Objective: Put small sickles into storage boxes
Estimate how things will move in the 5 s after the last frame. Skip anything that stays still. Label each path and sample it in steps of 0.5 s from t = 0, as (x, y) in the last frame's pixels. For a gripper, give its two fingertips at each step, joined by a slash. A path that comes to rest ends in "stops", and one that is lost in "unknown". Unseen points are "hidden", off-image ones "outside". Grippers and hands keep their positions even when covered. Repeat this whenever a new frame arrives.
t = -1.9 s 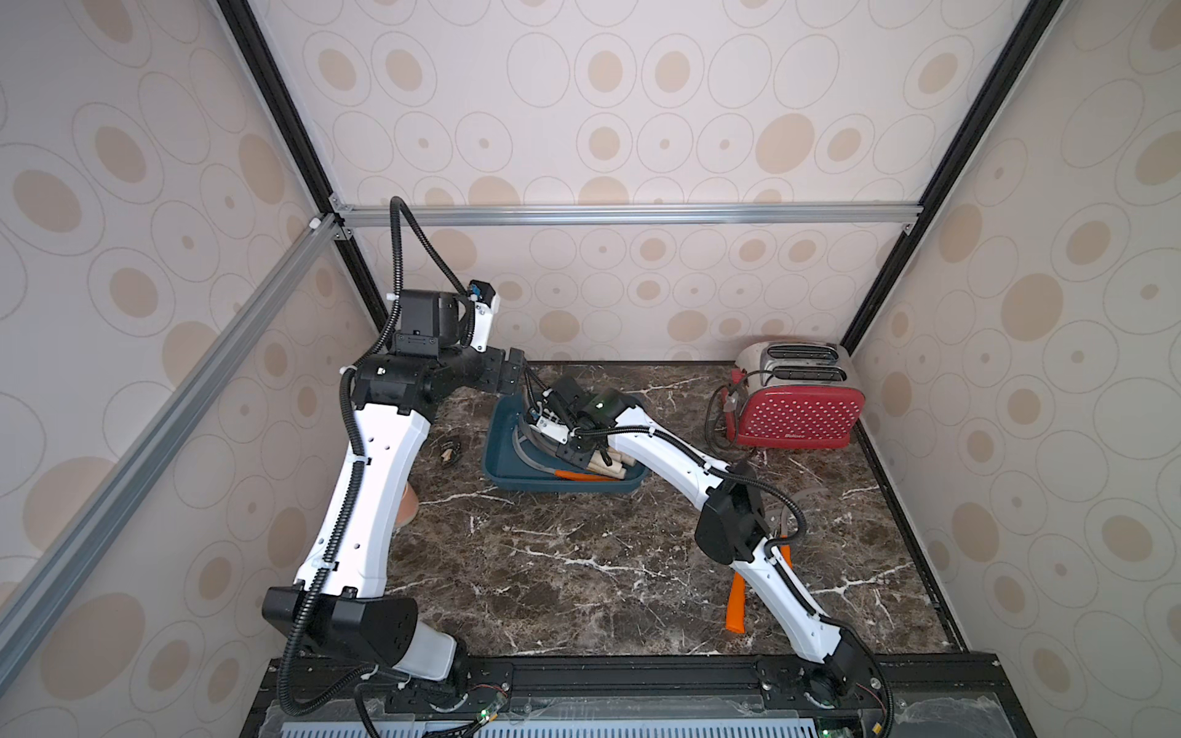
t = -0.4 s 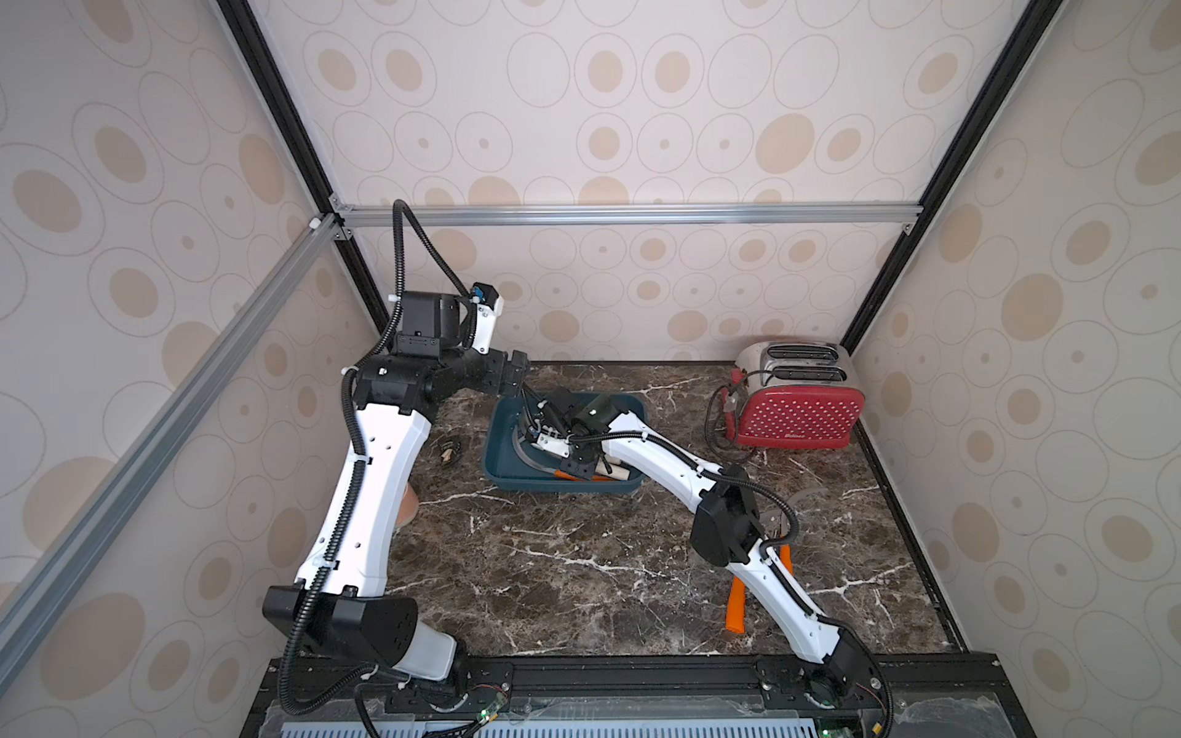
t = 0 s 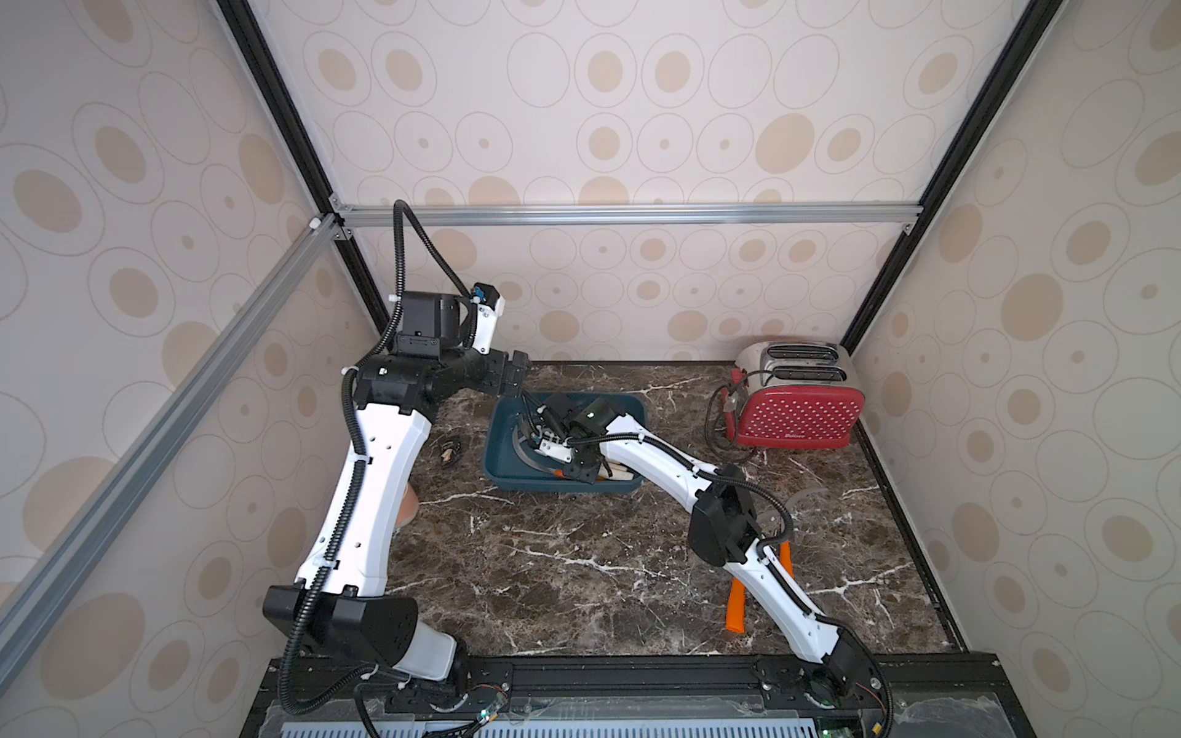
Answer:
robot's left gripper: (475, 351)/(527, 366) (476, 351)/(527, 366) (475, 351)/(526, 365) (473, 344)/(525, 358) (484, 351)/(534, 367) (521, 385)/(560, 406) (520, 394)/(561, 413) (534, 410)/(573, 433) (533, 412)/(572, 434) stops
robot's right gripper: (578, 467)/(581, 460) (578, 469)/(583, 454) (584, 461)/(590, 445) (623, 428)/(636, 417) (675, 443)/(706, 435) (690, 465)/(734, 468) (697, 506)/(724, 512) (715, 524)/(745, 534) (719, 544)/(765, 561) (725, 562)/(755, 572) (728, 545)/(755, 552)

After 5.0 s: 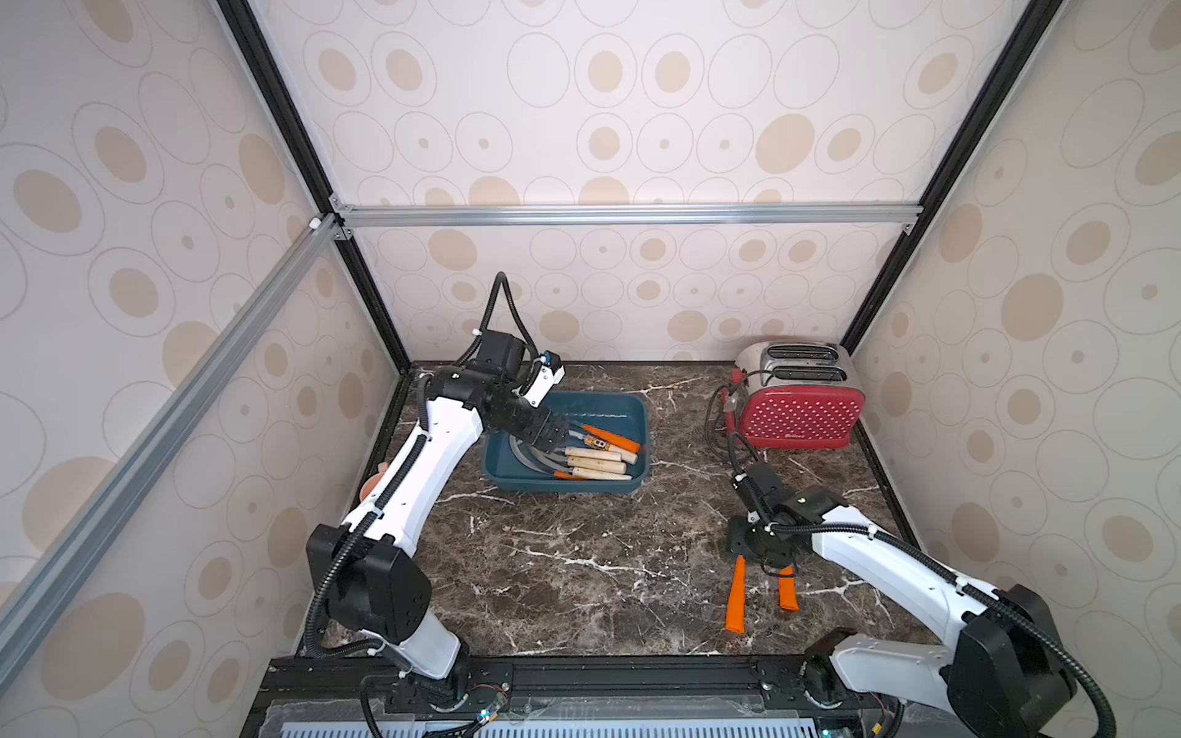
robot's right gripper: (727, 547)/(754, 554) (751, 550)/(788, 566) (759, 558)/(799, 576) (756, 572)/(792, 588) (759, 575)/(793, 592) stops

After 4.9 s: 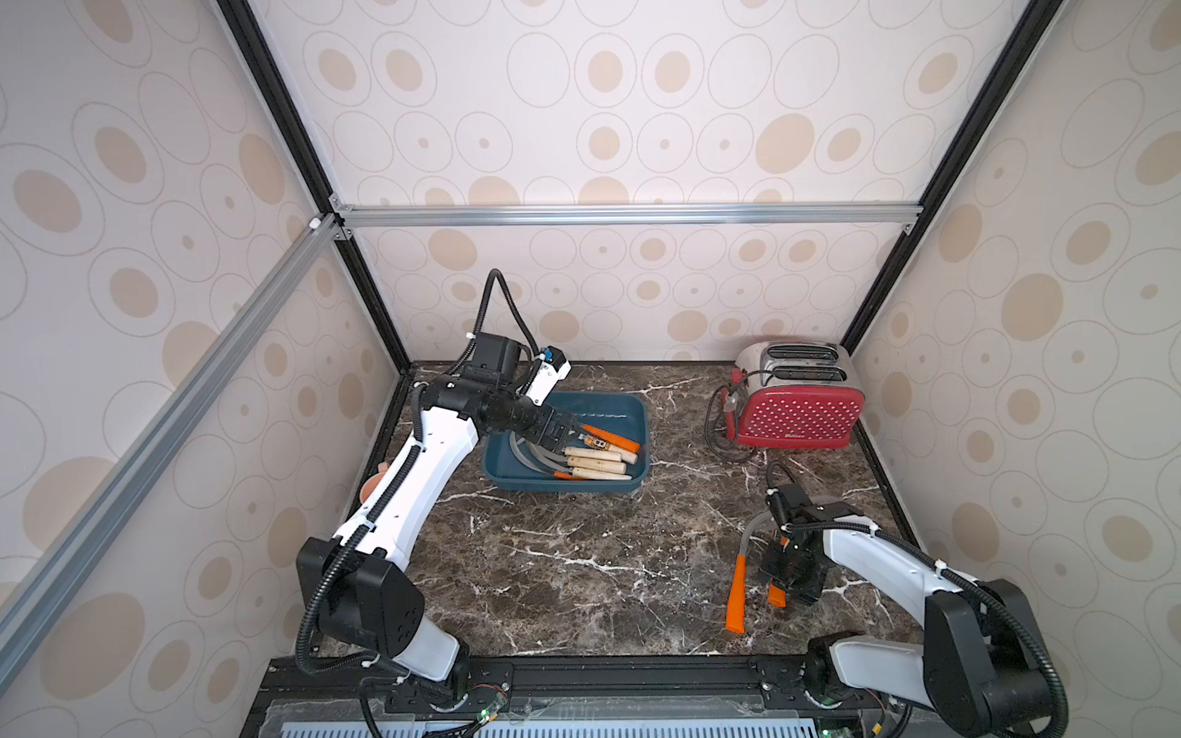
orange-handled sickle: (784, 552) (787, 549) (789, 547) (792, 540) (793, 536) (794, 529) (792, 526) (790, 518) (779, 495) (738, 456) (672, 433)
robot's left gripper: (540, 410)/(578, 432) (540, 410)/(578, 432) (541, 411)/(579, 433) (541, 411)/(579, 433) (541, 411)/(579, 432) (541, 411)/(579, 432) (541, 411)/(579, 432) (541, 410)/(579, 432) (538, 406)/(577, 428) (475, 366)/(524, 376) (452, 355)/(505, 363)
robot's right gripper: (764, 583)/(790, 597) (764, 582)/(783, 593) (765, 583)/(779, 590) (768, 575)/(781, 582) (770, 570)/(784, 577) (771, 567)/(784, 574) (770, 567)/(785, 571) (777, 568)/(792, 571) (777, 548)/(792, 549) (739, 509)/(753, 507) (685, 481)/(697, 476)

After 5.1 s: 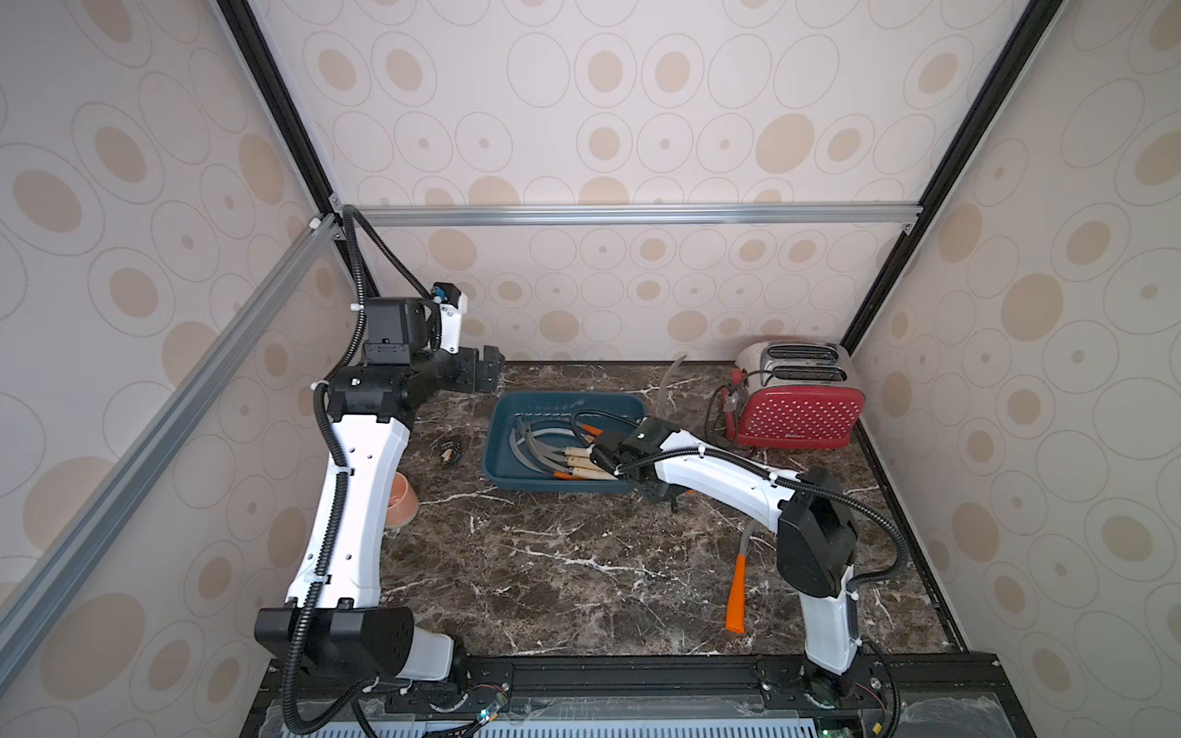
orange-handled sickle: (662, 430) (620, 427) (588, 431) (569, 438) stops
robot's left gripper: (446, 353)/(500, 360) (424, 344)/(479, 346) (418, 344)/(475, 346) (416, 345)/(474, 346) (416, 345)/(473, 346) (417, 345)/(474, 346) (417, 345)/(474, 346) (417, 344)/(473, 345) (417, 343)/(474, 343) (434, 358)/(487, 359) (460, 375)/(509, 378)
robot's right gripper: (680, 478)/(692, 473) (638, 468)/(649, 461) (610, 470)/(618, 461) (597, 473)/(604, 462) (586, 468)/(592, 457) (590, 470)/(595, 458) (596, 468)/(601, 456) (596, 468)/(604, 449) (600, 459)/(610, 439) (649, 455)/(671, 445) (701, 499)/(749, 506)

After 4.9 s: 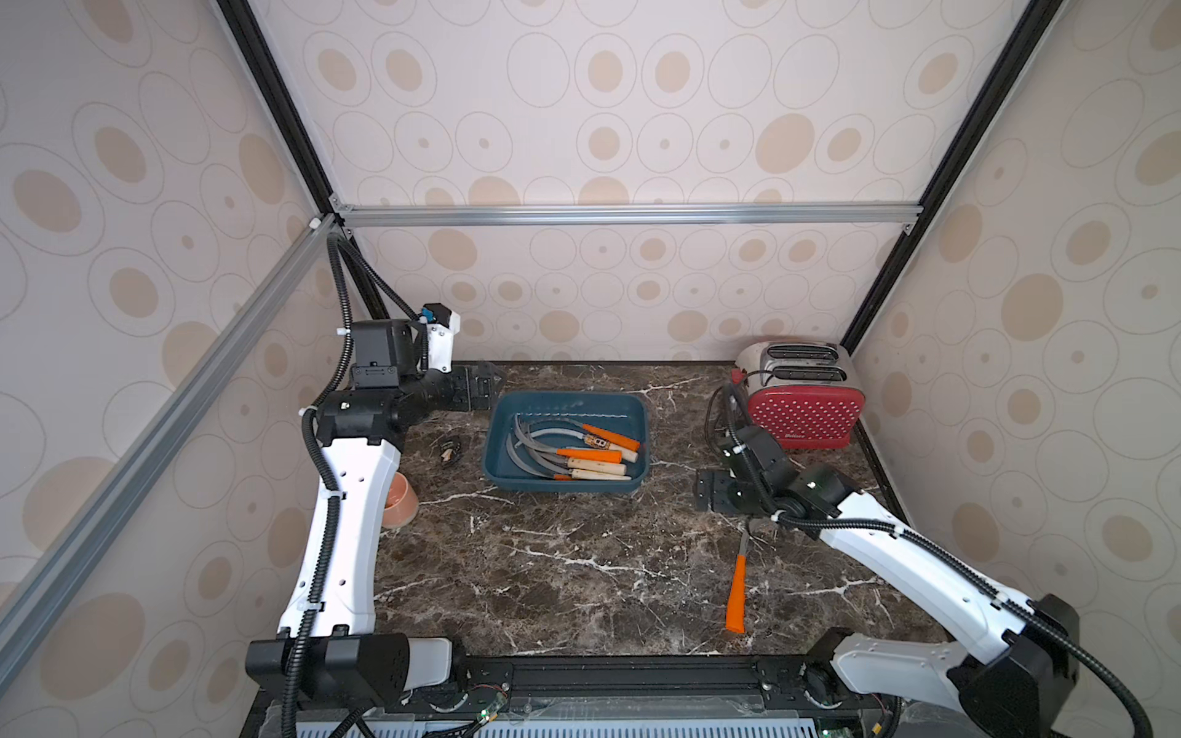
robot's left gripper: (454, 375)/(504, 377) (474, 377)/(521, 381) (484, 375)/(529, 380) (496, 376)/(541, 385) (498, 379)/(542, 391) stops
robot's right gripper: (693, 485)/(741, 489) (693, 502)/(740, 511) (709, 543)/(750, 554) (714, 555)/(752, 566) (723, 578)/(755, 590) (723, 596)/(752, 609) (720, 604)/(747, 616) (721, 605)/(745, 616) stops

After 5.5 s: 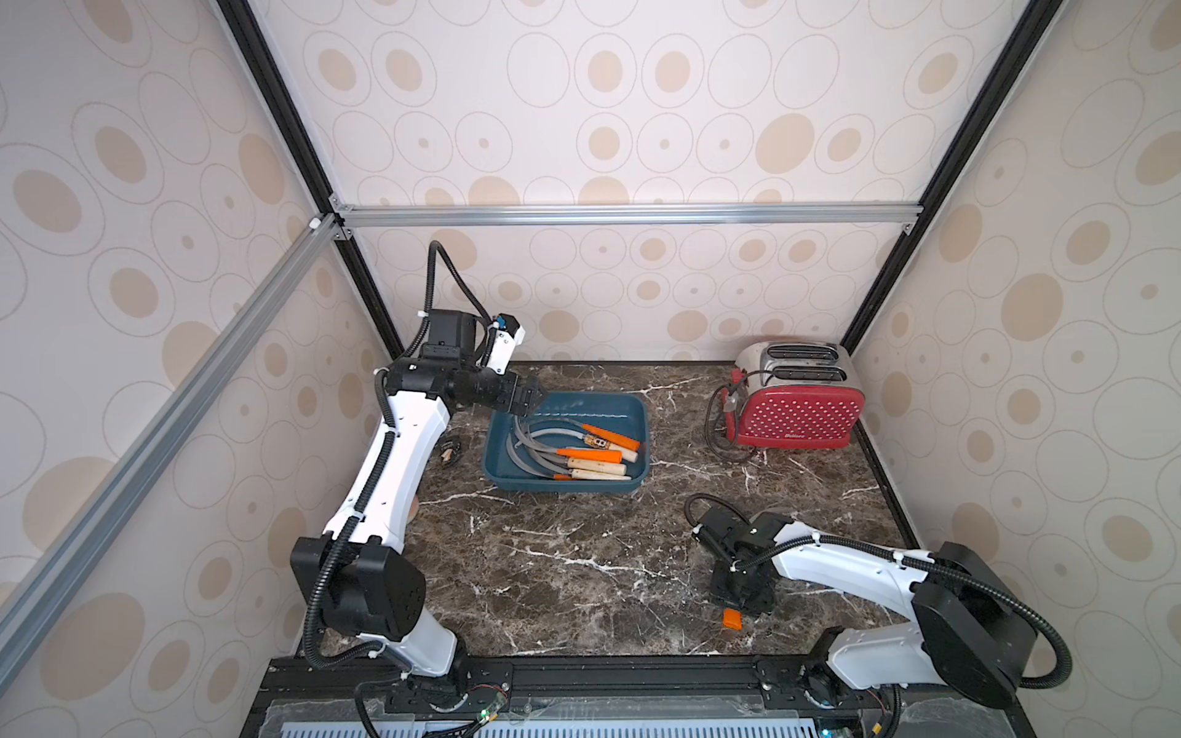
orange-handled sickle: (744, 568) (745, 557) (744, 545) (735, 530) (713, 504) (690, 478) (665, 453) (632, 432) (614, 422) (600, 418) (592, 419)
robot's left gripper: (502, 381)/(545, 395) (502, 381)/(545, 395) (502, 381)/(545, 395) (502, 380)/(544, 394) (501, 378)/(544, 393) (485, 366)/(533, 380) (436, 354)/(490, 358) stops
robot's right gripper: (724, 603)/(738, 609) (726, 592)/(740, 596) (732, 591)/(746, 593) (730, 582)/(745, 583) (729, 572)/(743, 572) (708, 540)/(722, 537) (672, 498)/(685, 492) (646, 476)/(657, 469) (636, 460)/(647, 453) (620, 458)/(630, 449) (609, 456)/(618, 447)

